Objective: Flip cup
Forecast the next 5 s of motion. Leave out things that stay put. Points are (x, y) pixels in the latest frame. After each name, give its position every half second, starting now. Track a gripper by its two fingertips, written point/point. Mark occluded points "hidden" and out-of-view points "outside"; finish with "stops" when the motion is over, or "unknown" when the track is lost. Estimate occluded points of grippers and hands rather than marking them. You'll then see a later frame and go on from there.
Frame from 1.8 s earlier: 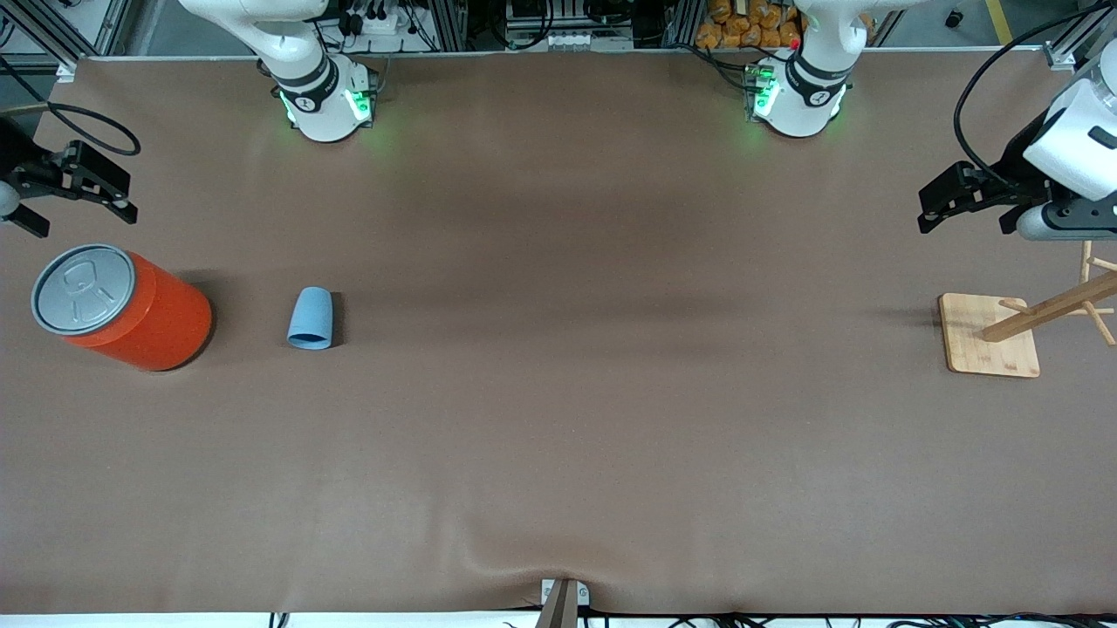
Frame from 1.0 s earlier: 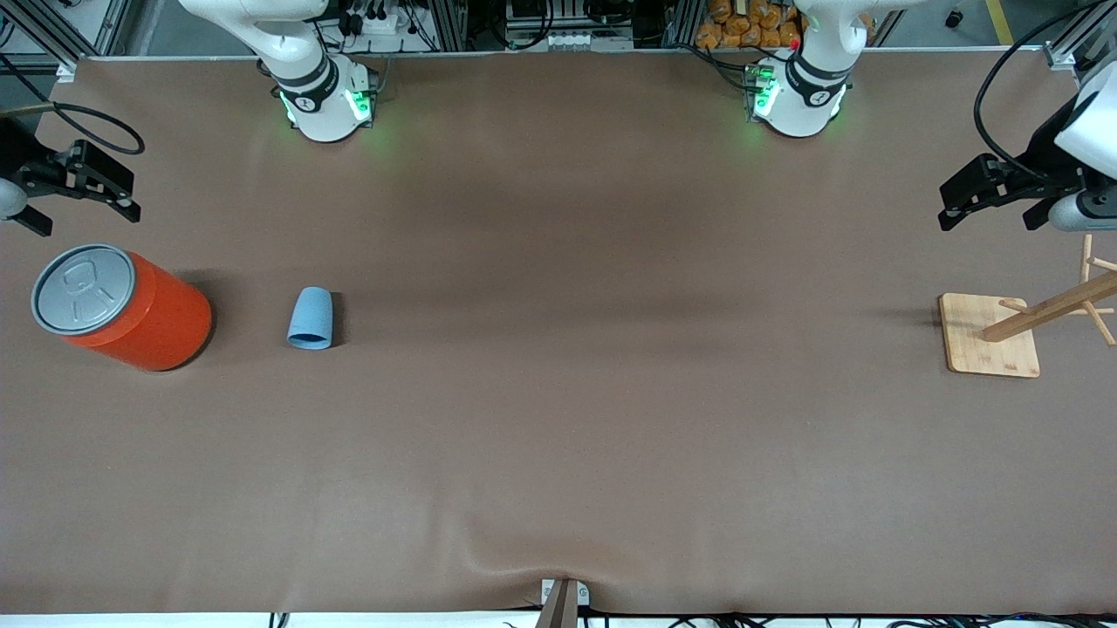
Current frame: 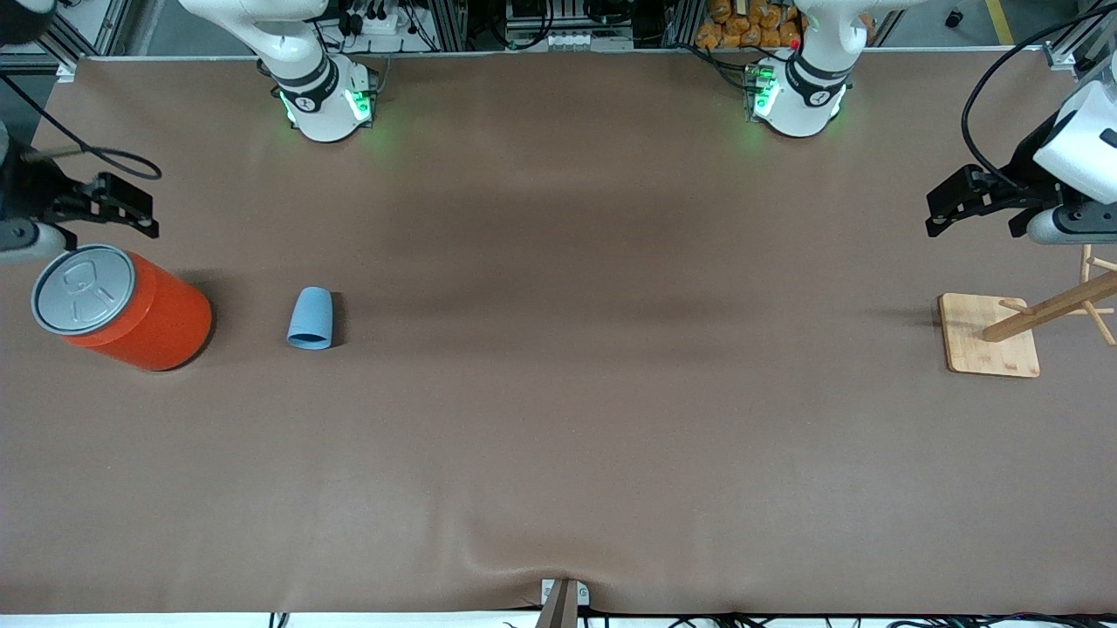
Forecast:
light blue cup: (311, 319) (311, 319) (311, 319) (311, 319) (311, 319) (310, 319) (315, 317) (367, 320) (439, 318) (503, 304) (567, 290)
robot's left gripper: (931, 231)/(1007, 231) (927, 231)/(1002, 231) (926, 231)/(1001, 231) (928, 232)/(1003, 232) (928, 231)/(1003, 231) (930, 231)/(1005, 231) (924, 228)/(998, 228) (900, 250)/(970, 251) (850, 297)/(906, 299) (804, 333)/(845, 331) (792, 349)/(822, 342)
robot's right gripper: (78, 243)/(153, 231) (100, 272)/(170, 261) (174, 286)/(232, 280) (236, 304)/(284, 302) (280, 310)/(324, 307) (283, 322)/(326, 318) (292, 323)/(327, 320) (338, 331)/(375, 312) (463, 330)/(489, 294) (569, 308)/(576, 274) (585, 307)/(589, 277)

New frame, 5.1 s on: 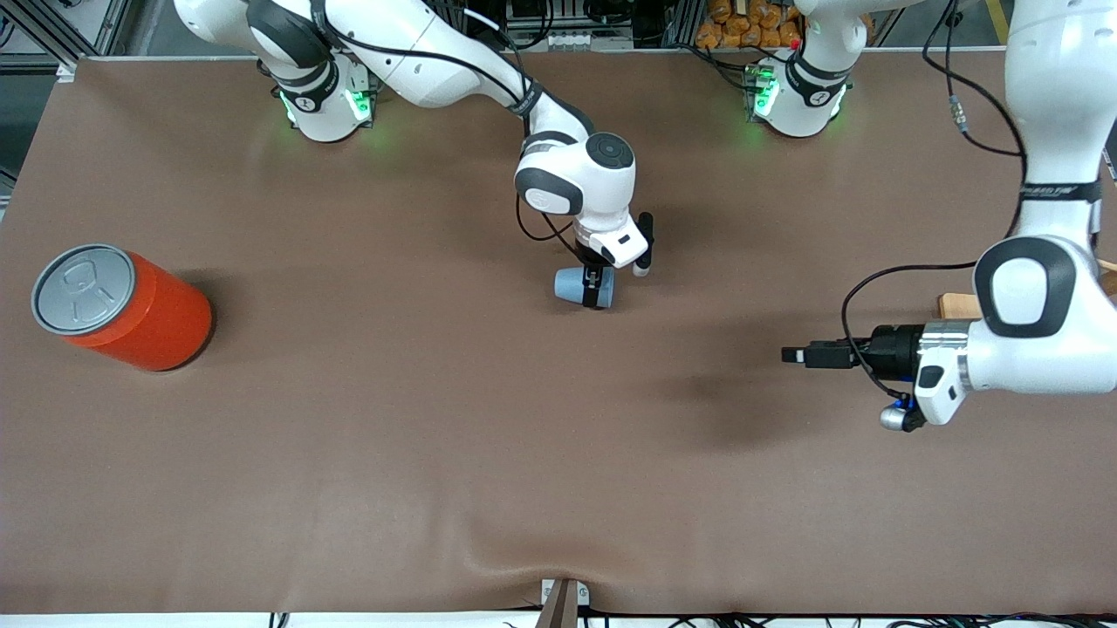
light blue cup: (583, 286) (585, 288) (583, 301) (579, 314) (578, 319) (579, 318) (579, 316) (585, 317) (603, 321) (751, 361) (838, 385)
robot's left gripper: (784, 354)/(811, 347) (748, 349)/(761, 343) (710, 320)/(722, 319) (682, 307)/(696, 310) (646, 317)/(662, 323) (613, 321)/(630, 327) (599, 317)/(615, 321) (582, 308)/(592, 311) (597, 317)/(599, 317) (737, 352)/(740, 353) (837, 381)/(840, 381)
robot's right gripper: (587, 306)/(591, 275) (587, 309)/(592, 273) (593, 311)/(597, 275) (590, 306)/(598, 268) (527, 333)/(556, 291) (323, 386)/(381, 350) (169, 347)/(244, 327) (90, 272)/(159, 278) (107, 241)/(172, 249) (75, 225)/(145, 231) (76, 223)/(146, 230)

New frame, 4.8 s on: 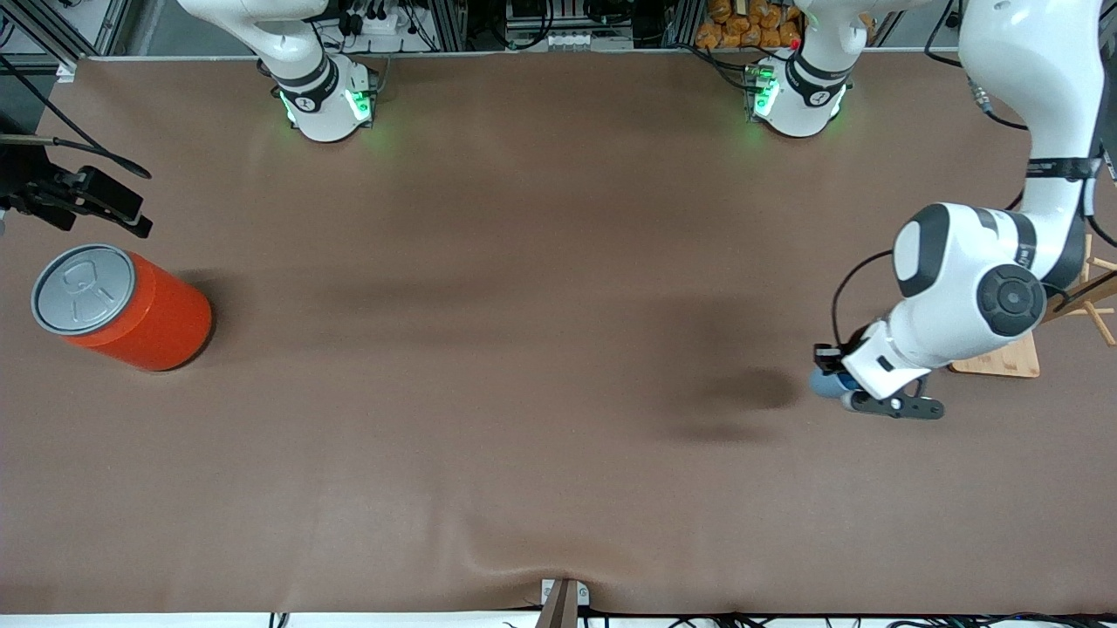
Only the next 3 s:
robot's left gripper: (826, 371)/(829, 371) (835, 387)/(838, 387) (822, 389)/(853, 391) (866, 375)/(930, 380) (921, 337)/(994, 341) (928, 265)/(1006, 269) (921, 189)/(997, 191)

